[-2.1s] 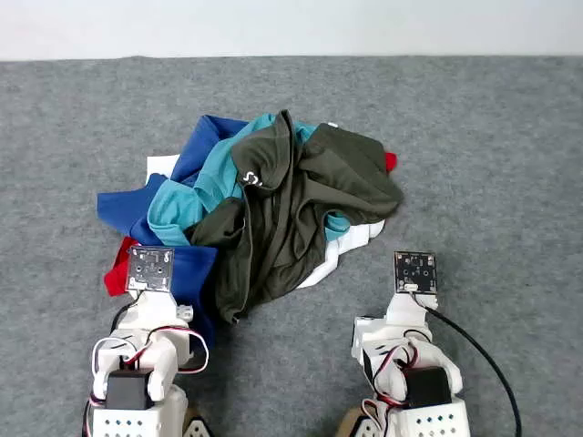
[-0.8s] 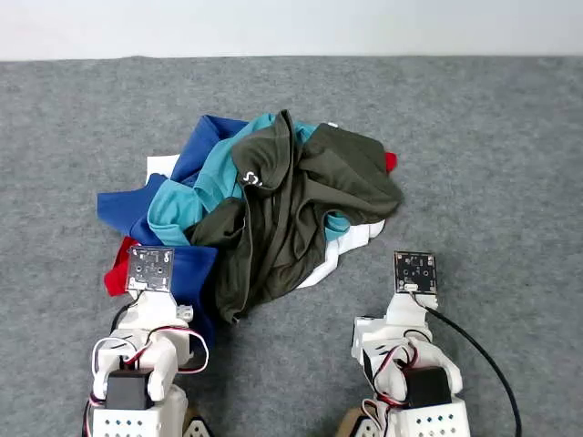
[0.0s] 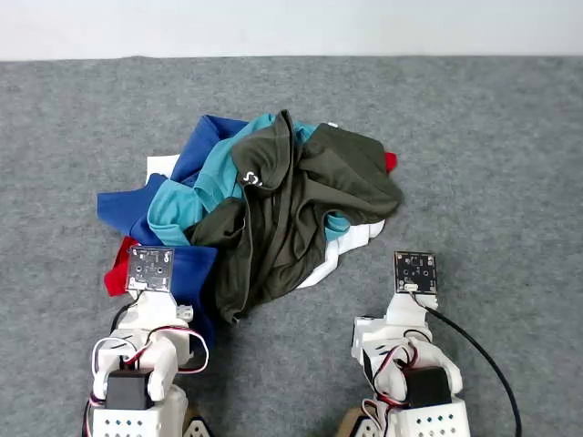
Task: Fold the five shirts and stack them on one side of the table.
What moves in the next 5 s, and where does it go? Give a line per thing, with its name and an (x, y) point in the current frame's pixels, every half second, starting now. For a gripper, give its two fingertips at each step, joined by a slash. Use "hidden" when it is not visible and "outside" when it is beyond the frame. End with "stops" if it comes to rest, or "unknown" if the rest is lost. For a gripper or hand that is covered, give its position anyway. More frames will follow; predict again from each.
dark olive shirt: (290, 208) (290, 208) (290, 208) (290, 208) (290, 208) (290, 208) (286, 199) (281, 189) (277, 179) (183, 203) (67, 236)
royal blue shirt: (173, 224) (173, 222) (174, 219) (172, 225) (170, 236) stops
left gripper: (166, 278)/(159, 278) (170, 275)/(162, 275) (174, 272)/(165, 272) (179, 267)/(163, 264) (218, 221)/(194, 211) (255, 215)/(223, 198) (251, 193)/(224, 178) (237, 163)/(219, 153) (223, 133)/(214, 129) outside outside

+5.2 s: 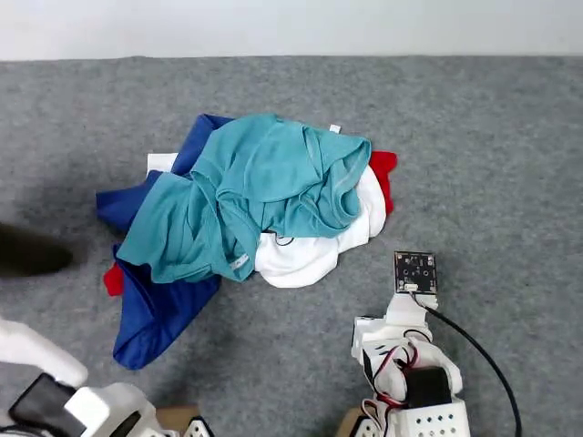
dark olive shirt: (20, 249) (15, 272) (24, 265) (29, 272) (29, 276) (29, 276) (29, 276) (29, 276) (29, 276) (29, 276) hidden
teal shirt: (248, 196) (248, 196) (248, 196) (248, 196) (249, 197) (219, 174) (123, 165) (31, 194) (39, 211) (47, 228) (50, 235)
royal blue shirt: (169, 239) (169, 239) (169, 239) (169, 239) (171, 239) (138, 225) (68, 228) (16, 259) (22, 276) (29, 294) (32, 300)
white printed shirt: (258, 211) (258, 211) (258, 211) (258, 211) (258, 211) (258, 211) (258, 211) (258, 211) (258, 211) (258, 211) (220, 205)
red shirt: (251, 200) (251, 200) (251, 200) (251, 200) (251, 200) (251, 200) (251, 200) (251, 200) (251, 200) (251, 200) (221, 203)
left gripper: outside outside (58, 191)/(9, 193) (135, 200)/(86, 186) (198, 230)/(162, 207) (157, 187)/(138, 175) (66, 152)/(59, 153) (39, 191)/(28, 192) (126, 195)/(97, 184) (214, 199)/(166, 176) (203, 190)/(157, 168)

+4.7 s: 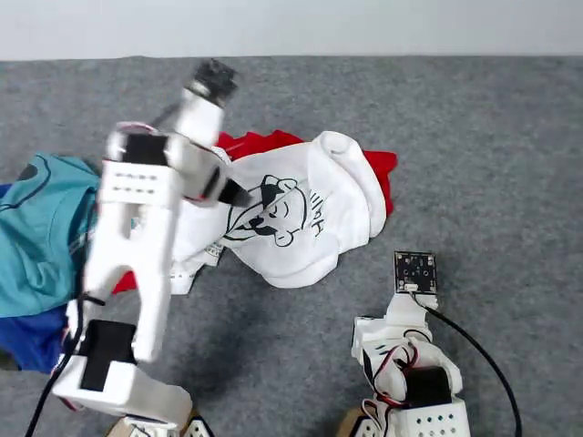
white printed shirt: (258, 211) (196, 201) (133, 191) (71, 180) (35, 216) (47, 235) (47, 232) (55, 212) (81, 163) (124, 144) (189, 179)
red shirt: (251, 200) (202, 204) (153, 208) (105, 212) (80, 222) (87, 228) (87, 228) (88, 222) (114, 192) (172, 173) (226, 206)
left gripper: (249, 200)/(193, 173) (173, 183)/(133, 165) (97, 165)/(73, 157) (22, 147)/(14, 149) outside outside (5, 187)/(0, 191) outside (38, 96)/(28, 97) (73, 75)/(64, 74) (165, 107)/(156, 104)

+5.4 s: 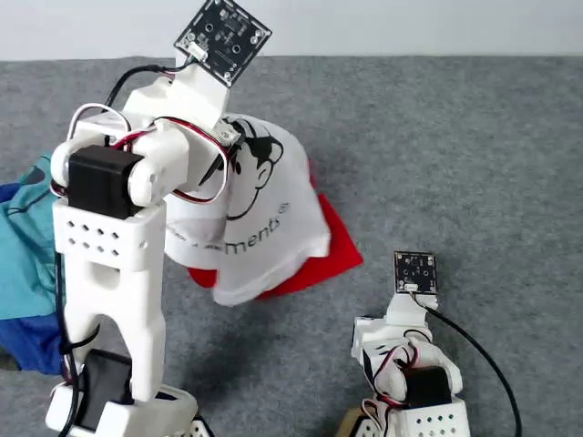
white printed shirt: (241, 208) (241, 205) (233, 221) (225, 230) (218, 233) (217, 223) (219, 224) (219, 236) (219, 249) (215, 228) (118, 223)
red shirt: (269, 232) (269, 232) (266, 239) (253, 242) (248, 244) (247, 242) (246, 245) (247, 254) (248, 262) (246, 259) (228, 252)
left gripper: (239, 132)/(230, 127) (231, 127)/(222, 123) (221, 146)/(211, 140) (223, 177)/(200, 161) (220, 175)/(191, 157) (187, 133)/(161, 131) (182, 152)/(157, 151) (208, 221)/(180, 205) (233, 290)/(202, 259) (213, 223)/(204, 217) (53, 137)/(42, 137)

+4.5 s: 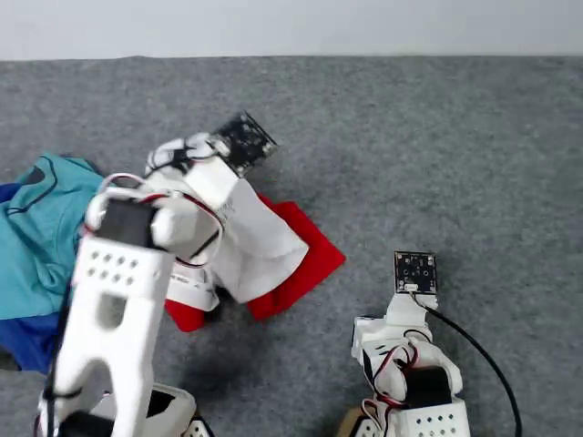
white printed shirt: (215, 228) (118, 223) (29, 249) (21, 278) (18, 290) stops
red shirt: (246, 259) (228, 252) (175, 252) stops
left gripper: (213, 223)/(204, 217) (53, 137)/(42, 137) outside outside outside (58, 189)/(16, 196) (145, 222)/(114, 221) (222, 260)/(197, 250) (245, 295)/(216, 276) (271, 288)/(246, 268) (308, 259)/(284, 239)
right gripper: (383, 319)/(392, 319) (383, 319)/(392, 319) (383, 319)/(392, 319) (383, 319)/(392, 319) (383, 319)/(392, 319) (383, 319)/(392, 319) (383, 319)/(392, 319) (376, 319)/(385, 319) (388, 303)/(398, 303) (399, 294)/(409, 294) (397, 300)/(407, 300)

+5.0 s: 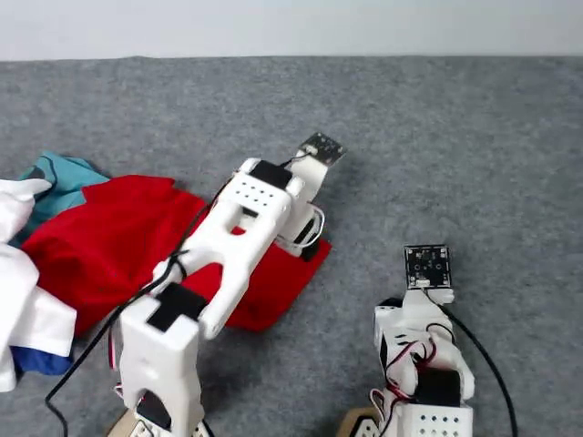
red shirt: (175, 252) (175, 252) (172, 252) (202, 244) (277, 180) (232, 173) (202, 233) (205, 242) (209, 243) (211, 245) (212, 249)
left gripper: (308, 259)/(284, 239) (324, 259)/(304, 239) (311, 237)/(302, 229) (321, 170)/(314, 165) (321, 54)/(313, 50) (191, 41)/(182, 38) (129, 204)/(121, 200) (115, 264)/(107, 261) (122, 285)/(113, 282) (125, 296)/(117, 293) (124, 294)/(115, 291)
right gripper: (397, 300)/(407, 300) (397, 300)/(407, 300) (397, 300)/(407, 300) (398, 299)/(408, 299) (397, 300)/(407, 300) (399, 279)/(409, 279) (402, 251)/(412, 252) (372, 240)/(383, 242) (345, 208)/(358, 206) (318, 194)/(331, 189) (289, 204)/(301, 199)

